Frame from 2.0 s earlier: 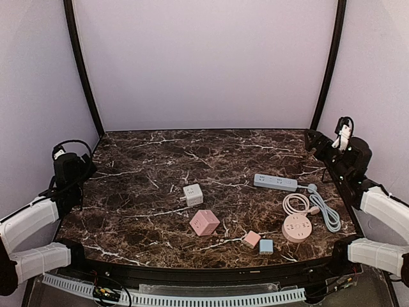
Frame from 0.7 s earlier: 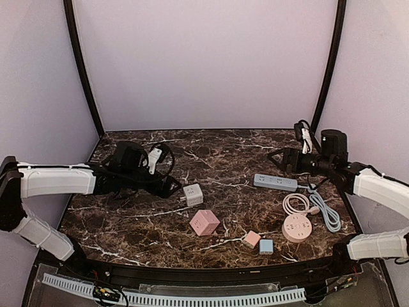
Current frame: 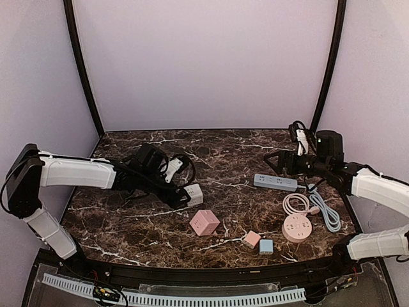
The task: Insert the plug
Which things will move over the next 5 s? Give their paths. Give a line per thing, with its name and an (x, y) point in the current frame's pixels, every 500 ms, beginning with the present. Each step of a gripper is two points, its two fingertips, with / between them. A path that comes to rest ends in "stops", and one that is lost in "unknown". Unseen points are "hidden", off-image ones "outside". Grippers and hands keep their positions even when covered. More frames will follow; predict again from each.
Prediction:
white cube plug adapter: (193, 195) (193, 195) (193, 195) (194, 190) (192, 180) (189, 178) hidden (190, 179) (195, 175) stops
robot's left gripper: (174, 186)/(190, 200) (179, 190)/(193, 204) (183, 191)/(194, 205) (186, 188)/(194, 198) (182, 178)/(194, 184) (176, 180)/(190, 183) (175, 181)/(195, 186) (180, 182)/(192, 188) (185, 178)/(195, 184) (180, 172)/(203, 181) (182, 174)/(204, 181)

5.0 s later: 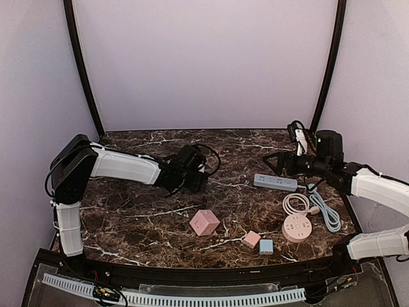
white cube plug adapter: (198, 177) (199, 176) hidden hidden (205, 178) (212, 173) (221, 171) (224, 174) (225, 176) (226, 177) (226, 181)
robot's left gripper: (182, 174)/(204, 180) (184, 173)/(204, 179) (186, 171)/(206, 176) (190, 171)/(204, 174) (198, 172)/(211, 178) (203, 168)/(213, 174) (212, 166)/(218, 169) (215, 169)/(219, 170) (217, 168)/(220, 169) stops
robot's right gripper: (263, 159)/(279, 157) (264, 159)/(280, 157) (265, 159)/(281, 156) (265, 159)/(281, 156) (263, 161)/(277, 154) (253, 185)/(260, 157) (242, 192)/(244, 156) (234, 186)/(232, 153) (229, 189)/(224, 163) (228, 193)/(222, 167) (226, 190)/(221, 170)

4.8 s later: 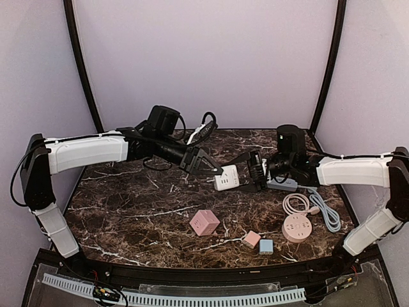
white cube plug adapter: (226, 178) (226, 185) (240, 176) (242, 150) (245, 155) (250, 167) (263, 176) (276, 178) (284, 175) stops
robot's left gripper: (219, 171)/(221, 171) (217, 166)/(220, 167) (192, 160)/(201, 166) (170, 157)/(188, 166) (167, 159)/(186, 168) (168, 160)/(186, 170) (168, 162)/(186, 173) (168, 163)/(186, 174) stops
robot's right gripper: (227, 191)/(222, 169) (227, 197)/(222, 177) (239, 188)/(240, 168) (236, 147)/(246, 143) (243, 151)/(256, 153) (242, 166)/(257, 168) (255, 176)/(269, 178) (271, 174)/(285, 176) (277, 172)/(291, 174) stops

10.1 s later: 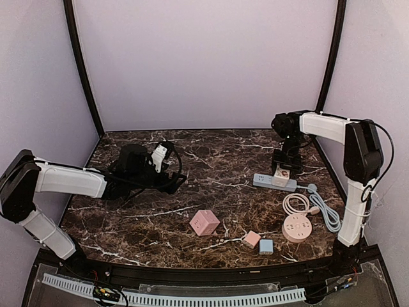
white cube plug adapter: (281, 177) (276, 177) (270, 177) (268, 177) stops
light blue power strip: (275, 182) (270, 181) (265, 181) stops
robot's left gripper: (169, 167)/(186, 178) (169, 167)/(186, 178) (169, 167)/(186, 178) (169, 167)/(186, 178) (169, 167)/(186, 178) (168, 166)/(186, 178) (167, 168)/(185, 180) (172, 183)/(189, 199) (177, 199)/(195, 215) (185, 210)/(203, 228) (190, 216)/(205, 235)
robot's right gripper: (275, 175)/(288, 178) (272, 177)/(286, 178) (259, 178)/(273, 176) (260, 177)/(274, 176) (260, 177)/(274, 176) (255, 179)/(279, 177) (256, 168)/(280, 167) (260, 161)/(284, 161) (265, 159)/(290, 160) (266, 166)/(289, 167) (262, 164)/(285, 164)

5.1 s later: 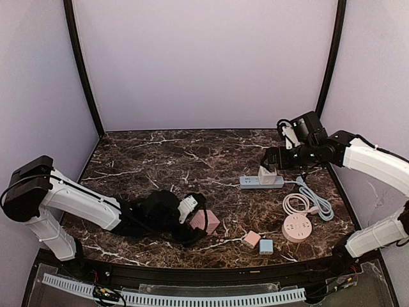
pink cube plug adapter: (205, 222) (204, 221) (203, 220) (207, 212) (213, 203) (219, 194) (222, 193) (225, 192) (229, 192) stops
robot's left gripper: (192, 216)/(206, 234) (196, 218)/(205, 231) (194, 218)/(203, 231) (196, 209)/(204, 224) (206, 194)/(214, 211) (209, 189)/(216, 206) (214, 186)/(220, 202) (219, 187)/(224, 204) (220, 187)/(226, 204) (221, 188)/(226, 205) (219, 183)/(229, 208)
robot's right gripper: (262, 163)/(284, 163) (261, 163)/(284, 163) (260, 162)/(282, 161) (252, 164)/(273, 164) (242, 175)/(259, 175) (240, 180)/(257, 181) (230, 192)/(248, 192) (219, 199)/(238, 198) (218, 195)/(235, 194) (222, 197)/(234, 195) (223, 196)/(236, 194)

